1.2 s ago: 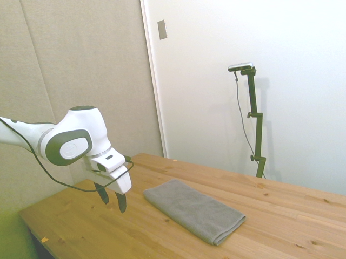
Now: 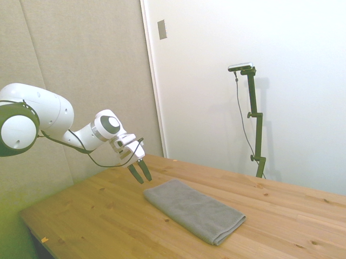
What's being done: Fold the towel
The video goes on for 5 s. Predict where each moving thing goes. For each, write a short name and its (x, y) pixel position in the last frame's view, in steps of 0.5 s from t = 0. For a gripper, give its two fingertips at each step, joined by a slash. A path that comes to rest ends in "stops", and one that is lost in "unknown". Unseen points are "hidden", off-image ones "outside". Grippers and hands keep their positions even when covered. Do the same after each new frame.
gray towel: (194, 210) (194, 210) (194, 210) (194, 210) (194, 210) (195, 211) (187, 208) (186, 206) (188, 204) (195, 208) (202, 213)
gripper: (150, 179)/(143, 181) (152, 181)/(145, 183) (156, 185)/(150, 188) (158, 191)/(151, 192) (157, 193)/(150, 194) (155, 195)/(150, 196) (148, 193)/(146, 193) (146, 176)/(146, 176) (169, 176)/(169, 176) (182, 184)/(182, 184) (197, 190)/(197, 190)

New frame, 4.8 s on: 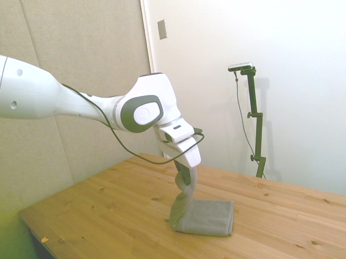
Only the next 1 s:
gray towel: (198, 210) (207, 216) (208, 217)
gripper: (190, 183)/(190, 183) (206, 198)/(206, 198) (208, 198)/(204, 194)

